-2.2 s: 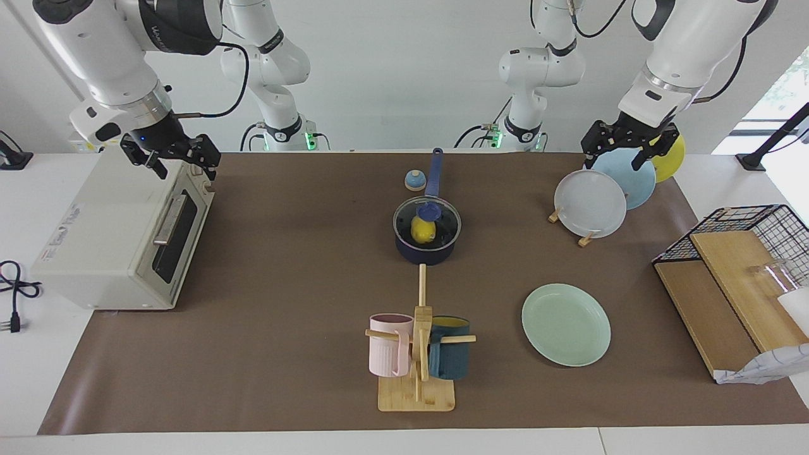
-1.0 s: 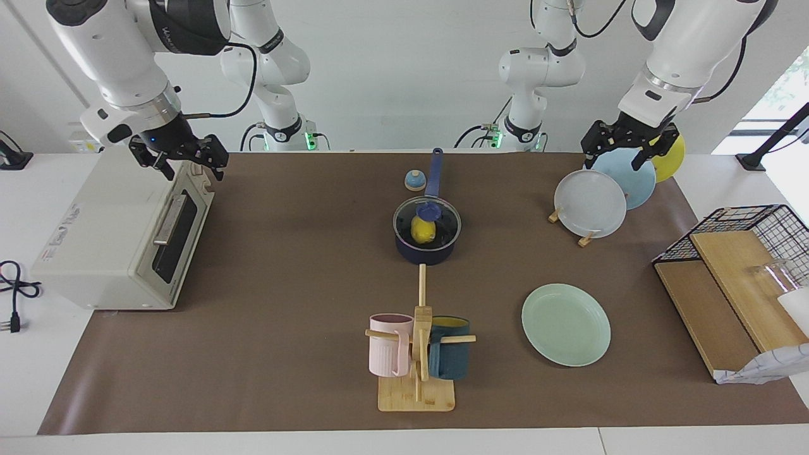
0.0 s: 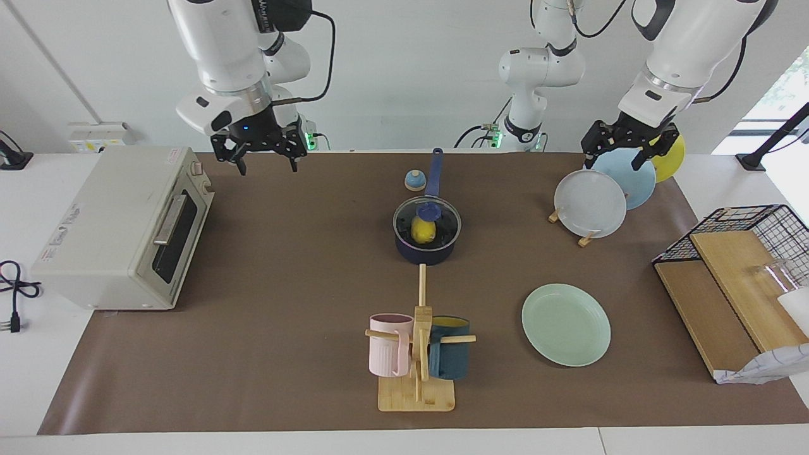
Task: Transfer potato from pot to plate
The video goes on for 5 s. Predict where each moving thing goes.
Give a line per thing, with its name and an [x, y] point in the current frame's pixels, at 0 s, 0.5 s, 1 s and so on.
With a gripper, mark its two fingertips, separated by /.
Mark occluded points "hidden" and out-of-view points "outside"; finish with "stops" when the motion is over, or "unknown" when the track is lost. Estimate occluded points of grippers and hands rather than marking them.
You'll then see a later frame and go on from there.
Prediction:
glass lid with blue knob: [427, 222] [427, 222] [427, 222] [427, 222] [427, 222] [428, 222] [411, 227] [319, 264] [272, 277] [259, 276] [260, 276]
robot's left gripper: [591, 166]/[634, 166] [591, 166]/[634, 166] [591, 166]/[634, 166] [589, 167]/[633, 167] [586, 166]/[628, 166] [584, 165]/[626, 166] [582, 167]/[625, 167] [537, 174]/[577, 169] [458, 201]/[491, 192] [414, 231]/[443, 219] [412, 231]/[441, 219]
robot's right gripper: [245, 172]/[293, 169] [366, 178]/[409, 176] [403, 210]/[439, 206] [413, 211]/[447, 207] [413, 215]/[447, 211] [418, 217]/[441, 215] [406, 217]/[431, 214] [302, 262]/[330, 256] [241, 280]/[267, 272] [243, 273]/[268, 266] [231, 266]/[269, 257]

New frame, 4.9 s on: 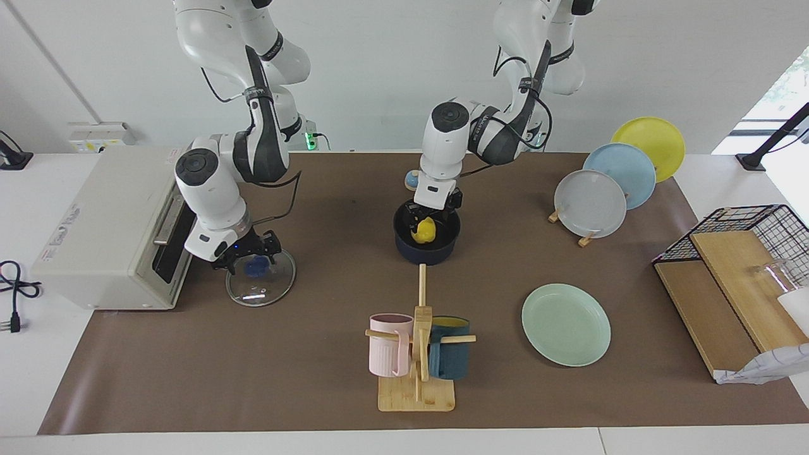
yellow potato: [423, 229] [423, 229] [423, 229] [421, 230] [421, 230] [431, 227] [479, 216] [563, 256] [573, 315] [569, 321] [567, 319]
robot's left gripper: [414, 231]/[443, 219] [408, 232]/[436, 220] [405, 229]/[432, 216] [405, 230]/[429, 219] [408, 230]/[426, 221] [416, 228]/[434, 219] [462, 212]/[483, 204] [560, 248]/[583, 242] [563, 312]/[586, 307] [558, 313]/[580, 309] [560, 310]/[595, 304]
robot's right gripper: [235, 272]/[271, 262] [200, 231]/[245, 222] [181, 186]/[230, 183] [187, 182]/[233, 180] [191, 176]/[237, 173] [187, 173]/[233, 171] [181, 172]/[227, 171] [179, 172]/[225, 172] [167, 174]/[213, 175] stops

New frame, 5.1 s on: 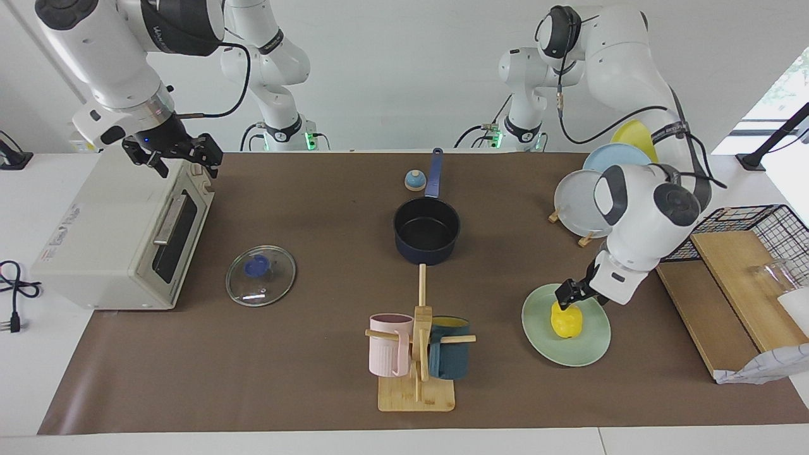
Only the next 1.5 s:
robot's left gripper: [565, 306]/[600, 301] [618, 218]/[658, 212] [609, 156]/[649, 153] [611, 161]/[654, 160]

